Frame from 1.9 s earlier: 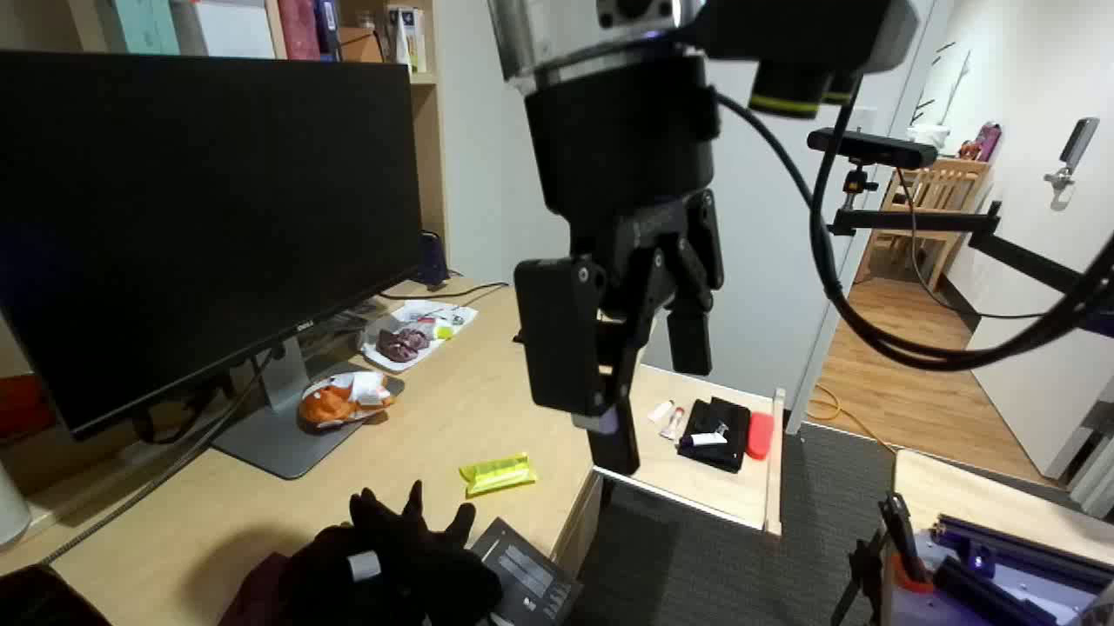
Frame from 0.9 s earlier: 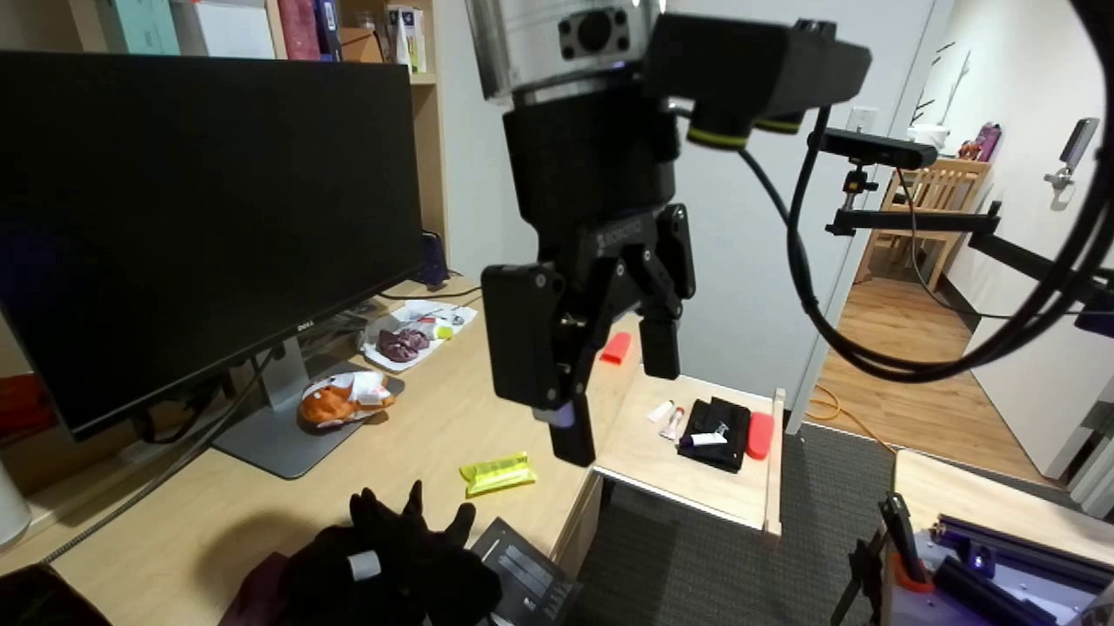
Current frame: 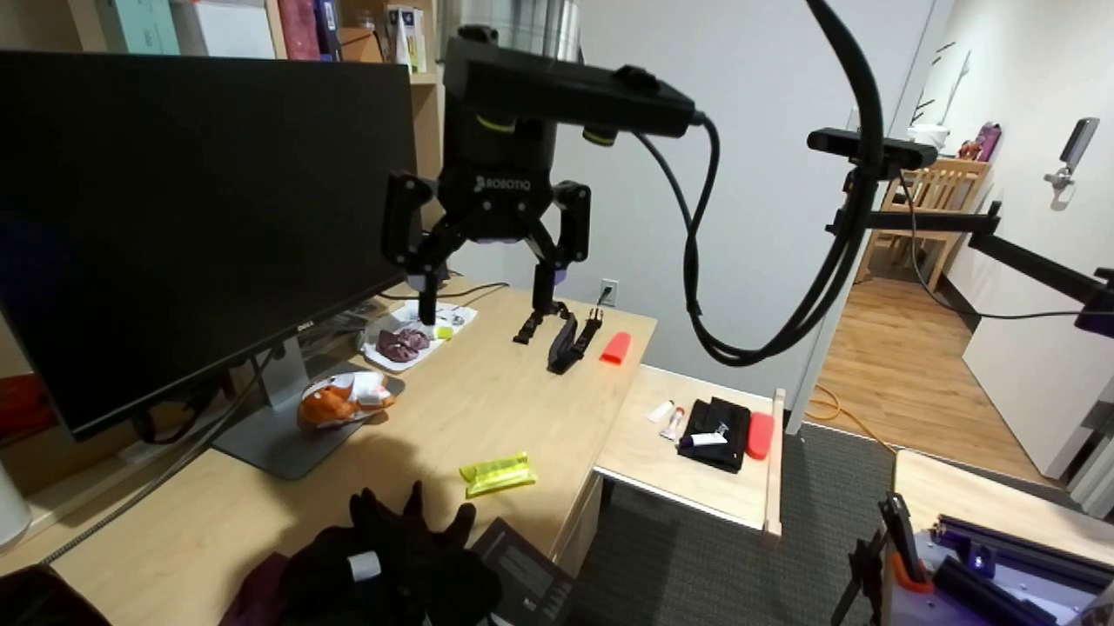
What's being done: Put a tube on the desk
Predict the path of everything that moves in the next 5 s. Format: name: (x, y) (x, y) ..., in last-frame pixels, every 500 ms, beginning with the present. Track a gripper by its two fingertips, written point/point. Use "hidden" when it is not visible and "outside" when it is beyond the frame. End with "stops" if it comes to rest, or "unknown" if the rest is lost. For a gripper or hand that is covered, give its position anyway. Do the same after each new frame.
gripper: (537, 311)/(433, 320) (533, 309)/(427, 316) (510, 291)/(416, 269) (533, 294)/(469, 259) (569, 311)/(521, 279) (628, 328)/(576, 310) (654, 334)/(600, 321) (656, 335)/(602, 322) (681, 337)/(628, 327) (708, 345)/(655, 338) (719, 367)/(666, 362)

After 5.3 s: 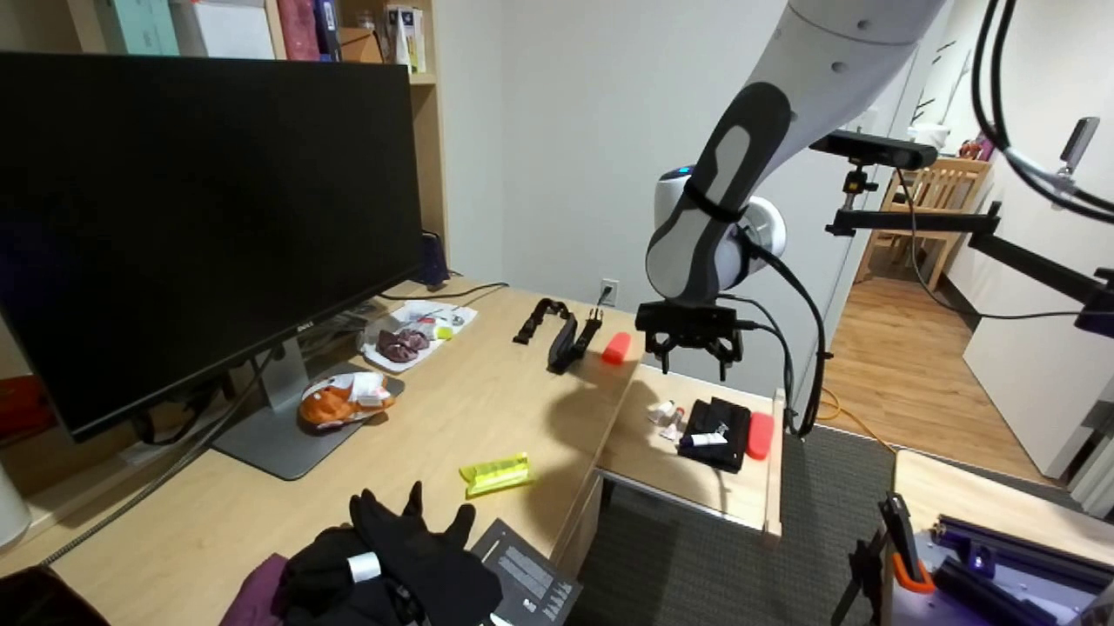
gripper: (721, 376)/(669, 370) (715, 393)/(664, 385) (723, 406)/(673, 395) (721, 406)/(671, 395) (708, 414)/(660, 394) (715, 422)/(671, 395) (739, 445)/(694, 419) (726, 459)/(681, 431) (722, 461)/(678, 431) (706, 445)/(667, 412) (698, 437)/(665, 402)

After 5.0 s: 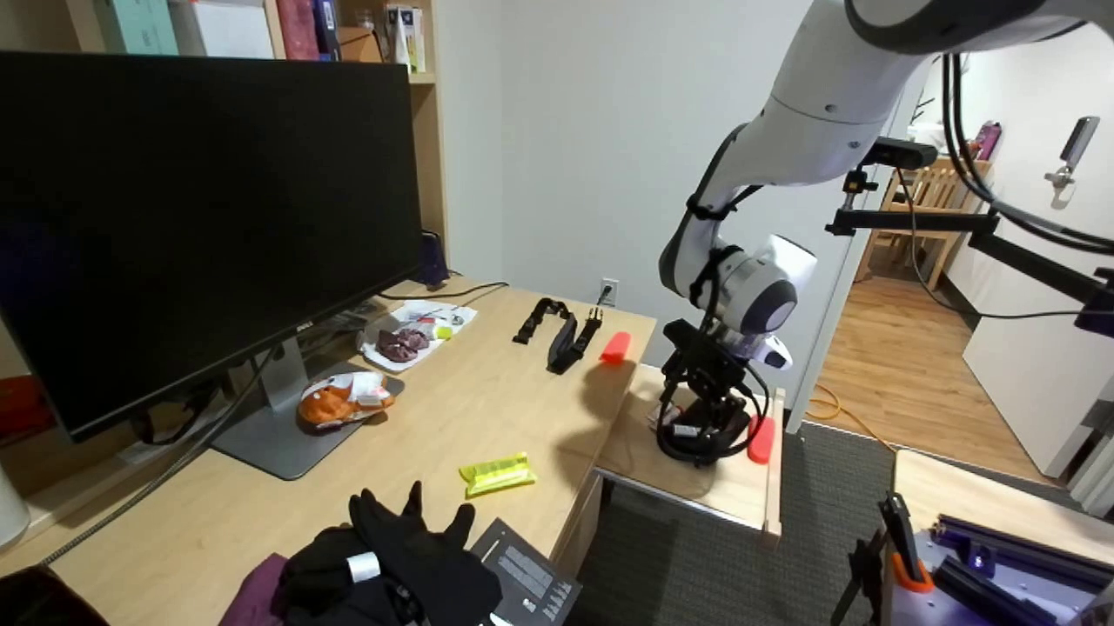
gripper: (698, 437)/(665, 402) (700, 436)/(672, 400) (706, 444)/(679, 409) (716, 440)/(691, 405) (721, 451)/(697, 418) (714, 449)/(702, 432) (712, 445)/(704, 434) (741, 446)/(714, 421) (763, 442)/(720, 413) (759, 448)/(711, 425) (755, 447)/(704, 431)

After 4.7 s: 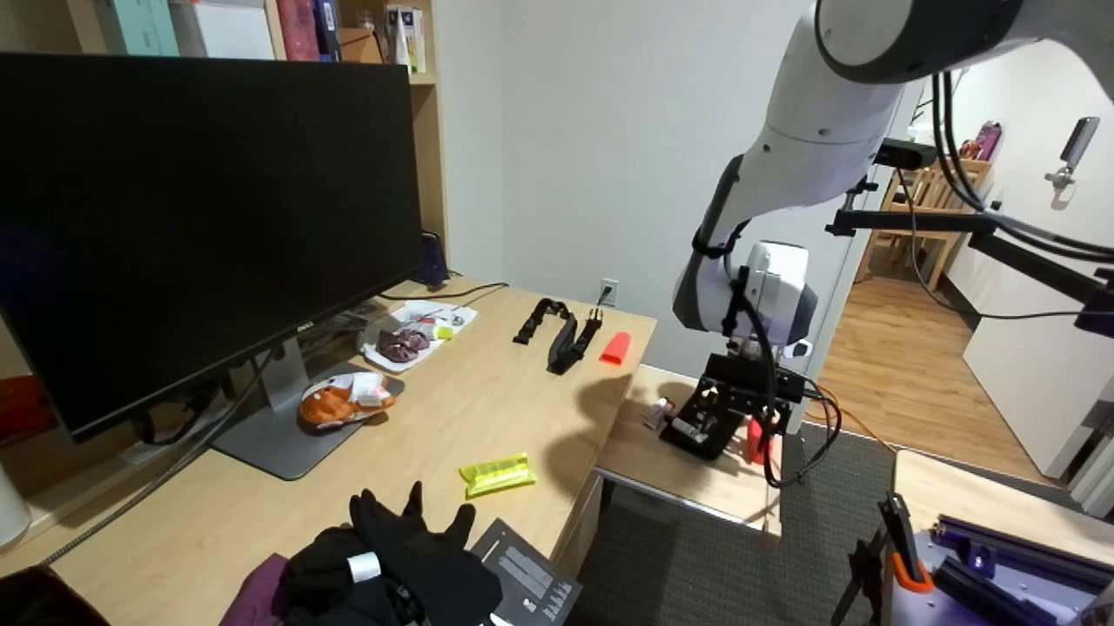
white tube with black cap: (688, 429) (688, 429) (688, 429) (688, 429) (688, 430) (689, 431) (688, 429) (661, 412) (630, 398) (600, 400) (553, 412)
gripper: (757, 449)/(705, 432) (752, 447)/(700, 436) (698, 420)/(651, 415) (700, 417)/(657, 423) (702, 424)/(673, 433) (691, 430)/(681, 433) (686, 430)/(679, 432) (667, 411)/(660, 412) (622, 401)/(614, 399) (611, 400)/(604, 398) (551, 414)/(544, 411)

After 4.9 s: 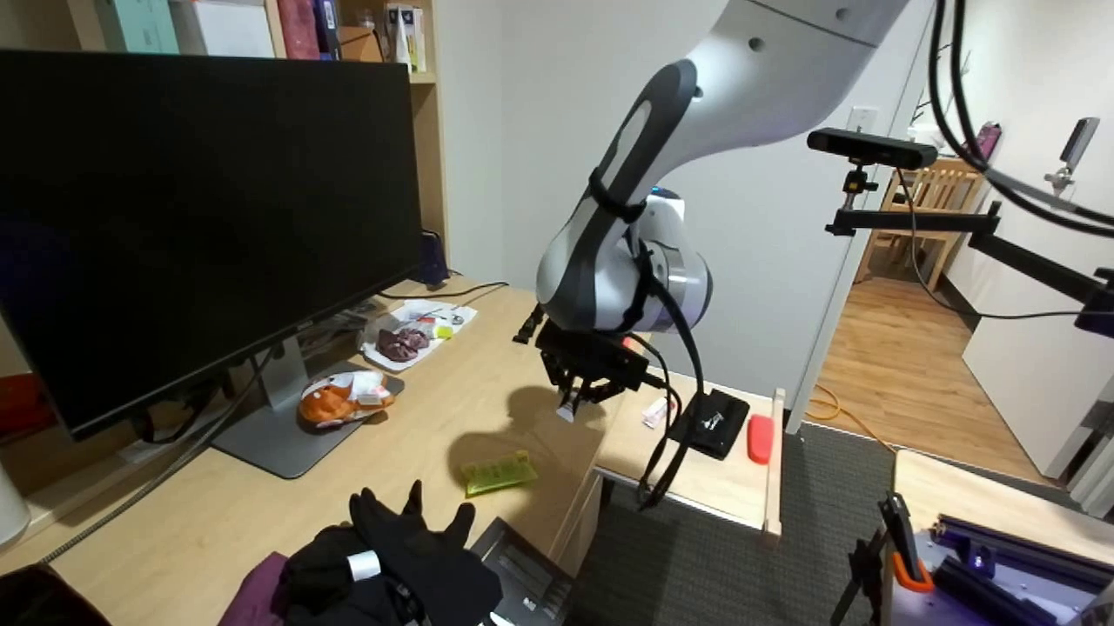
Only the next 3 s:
white tube with black cap: (567, 409) (512, 420) (497, 427) (492, 433) stops
gripper: (571, 412)/(564, 409) (515, 421)/(508, 417) (509, 435)/(503, 432) (509, 426)/(485, 416) (526, 403)/(478, 383) (634, 364)/(574, 357) (733, 324)/(675, 334)

